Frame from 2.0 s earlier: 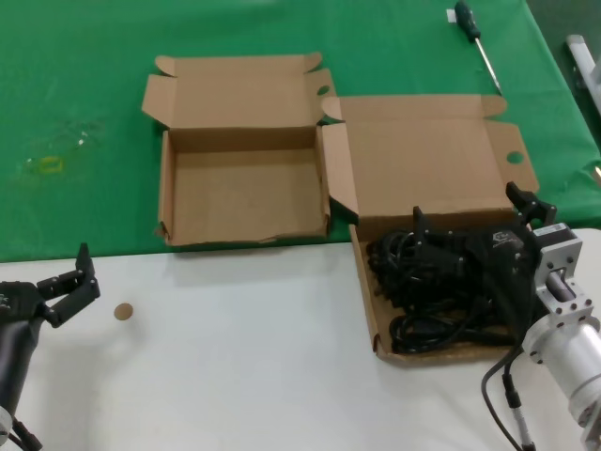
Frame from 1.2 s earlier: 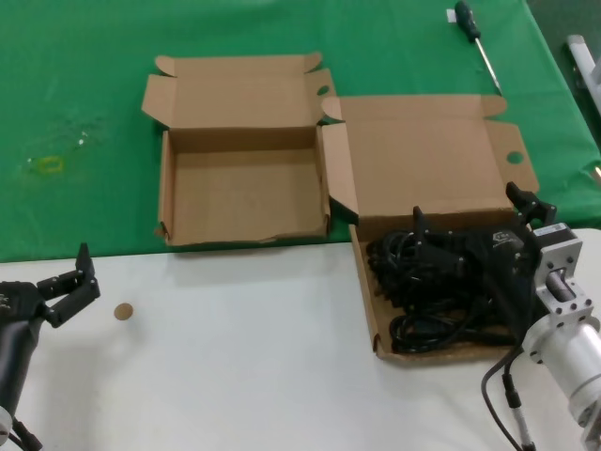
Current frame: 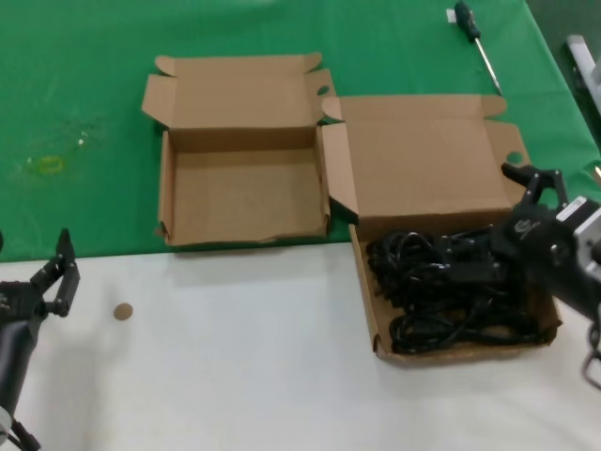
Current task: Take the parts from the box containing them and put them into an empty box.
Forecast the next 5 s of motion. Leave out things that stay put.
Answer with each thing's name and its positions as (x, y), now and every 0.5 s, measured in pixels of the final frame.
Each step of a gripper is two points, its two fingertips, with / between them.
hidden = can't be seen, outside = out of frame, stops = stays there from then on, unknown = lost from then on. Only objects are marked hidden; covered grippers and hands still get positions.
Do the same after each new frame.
black bundled power cord: (451, 261) (451, 261) (451, 261) (451, 261) (451, 261) (451, 261) (453, 257) (449, 225) (346, 175) (261, 159) (236, 152)
robot's left gripper: (0, 241)/(68, 237) (19, 236)/(52, 234) (31, 234)/(42, 233) stops
robot's right gripper: (434, 233)/(507, 171) (471, 272)/(505, 181) (498, 305)/(491, 209) (473, 299)/(463, 210) (469, 298)/(460, 222) (461, 284)/(455, 245) (462, 276)/(459, 257) (444, 232)/(442, 221) (337, 185)/(336, 174) (243, 166)/(243, 156) (232, 159)/(232, 149)

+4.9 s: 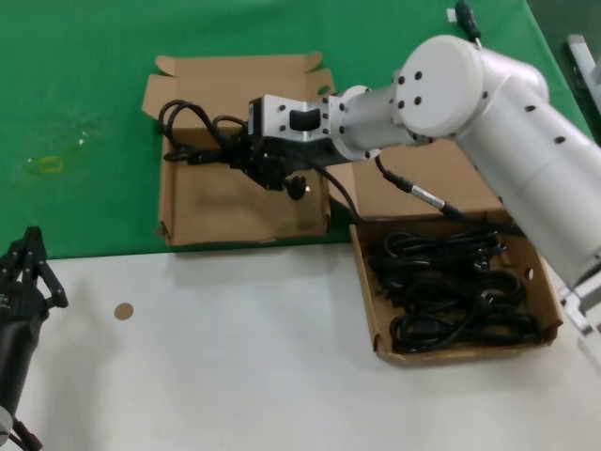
black bundled power cord: (233, 151) (243, 158) (237, 178) stops
robot's left gripper: (32, 233)/(40, 233) (32, 233)/(40, 233) (32, 233)/(40, 233) (32, 233)/(40, 233) (29, 234)/(43, 233) (18, 236)/(53, 234) outside/(72, 238) outside/(82, 243) outside/(85, 245) stops
robot's right gripper: (229, 160)/(229, 149) (242, 163)/(242, 153) (237, 167)/(236, 149) (237, 169)/(236, 120) (229, 187)/(234, 110) (220, 197)/(249, 112) (243, 195)/(298, 120) (298, 193)/(371, 138) (375, 202)/(460, 169) (419, 212)/(508, 189) (419, 212)/(508, 189)

